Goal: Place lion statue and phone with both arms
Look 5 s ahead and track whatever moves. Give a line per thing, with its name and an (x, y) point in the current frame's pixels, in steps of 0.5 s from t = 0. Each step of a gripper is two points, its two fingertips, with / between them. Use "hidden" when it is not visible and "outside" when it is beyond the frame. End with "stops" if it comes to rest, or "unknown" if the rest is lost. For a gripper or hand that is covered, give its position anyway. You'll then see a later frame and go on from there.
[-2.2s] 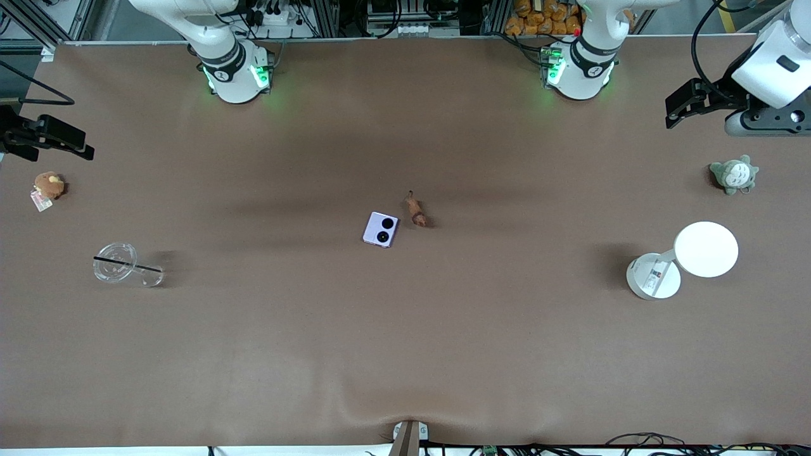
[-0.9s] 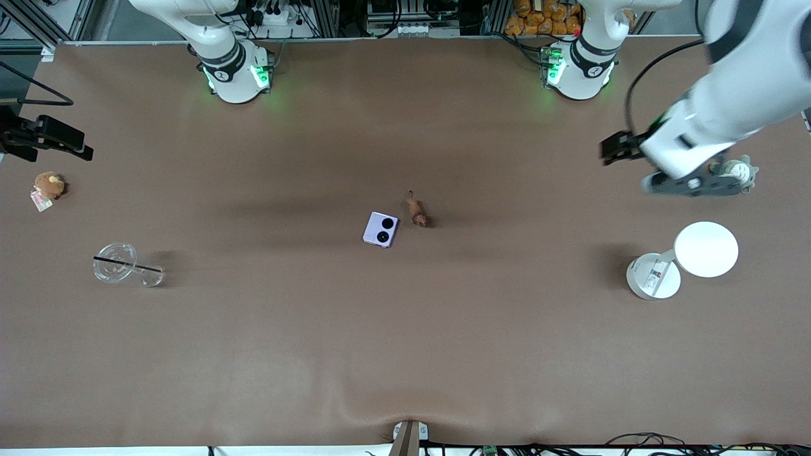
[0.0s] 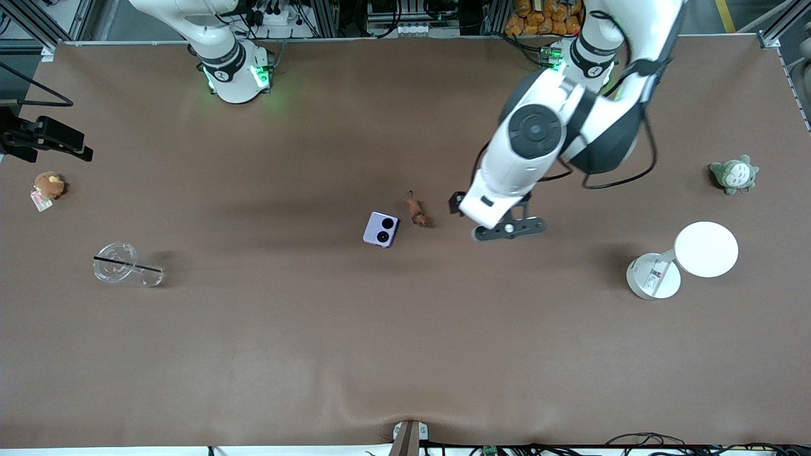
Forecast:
brown lion statue: (416, 210) (416, 210) hidden hidden hidden hidden hidden hidden hidden (614, 269) (613, 269)
robot's left gripper: (463, 214)/(503, 208) (423, 218)/(459, 210) (401, 222)/(433, 210) (404, 224)/(430, 212) (417, 229)/(429, 224) (466, 258)/(480, 255) (522, 274)/(536, 272) (573, 274)/(587, 273) (601, 276)/(615, 276) (609, 278)/(623, 278) (601, 280)/(629, 281)
robot's right gripper: (39, 157)/(90, 156) (40, 158)/(90, 157) (46, 162)/(96, 160) (55, 173)/(103, 179) (118, 187)/(162, 201) (245, 213)/(286, 225) (323, 218)/(360, 221) (343, 230)/(377, 231) (352, 231)/(385, 234) (361, 230)/(392, 236) (362, 230)/(393, 237)

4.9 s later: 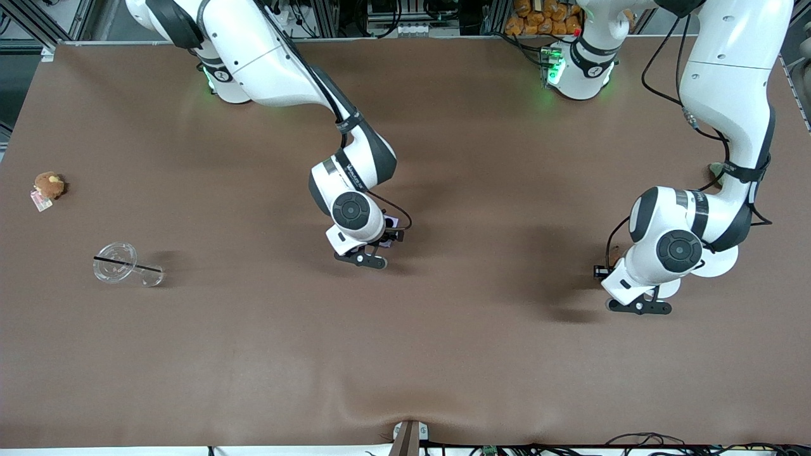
lavender flip phone: (380, 229) (380, 229) (380, 229) (360, 239) (338, 249) (278, 268) (228, 281) (199, 289) (190, 290) (184, 293) (184, 294)
robot's left gripper: (603, 279)/(626, 280) (599, 276)/(638, 277) (612, 254)/(657, 255) (635, 229)/(687, 228) (668, 197)/(725, 193) (690, 170)/(747, 165) (697, 137)/(753, 132) (689, 129)/(744, 124) (680, 127)/(734, 122) stops
robot's right gripper: (362, 230)/(393, 236) (366, 230)/(397, 236) (369, 231)/(396, 236) (365, 237)/(391, 243) (335, 249)/(362, 258) (266, 272)/(295, 275) (206, 288)/(236, 289) (187, 295)/(215, 294) (175, 296)/(203, 296) (169, 298)/(197, 298) (165, 299)/(197, 299)

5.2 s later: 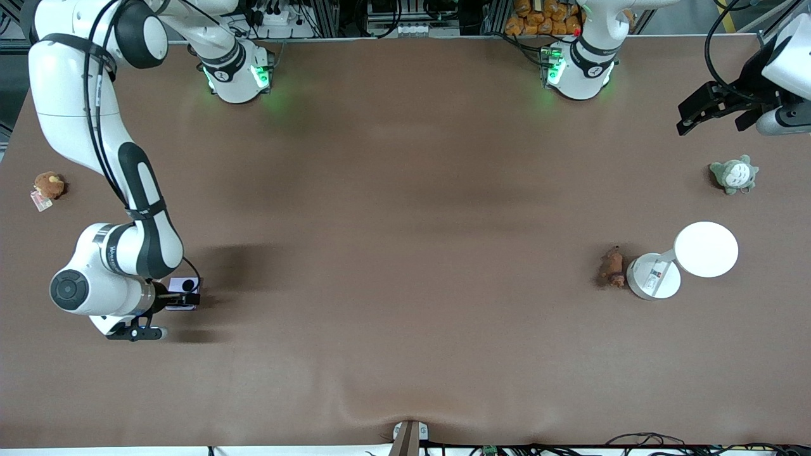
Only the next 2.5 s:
robot's right gripper: (163, 301)/(196, 301) (150, 313)/(185, 312) (102, 277)/(145, 273) (52, 189)/(100, 186) (43, 154)/(92, 155) (40, 154)/(90, 155)

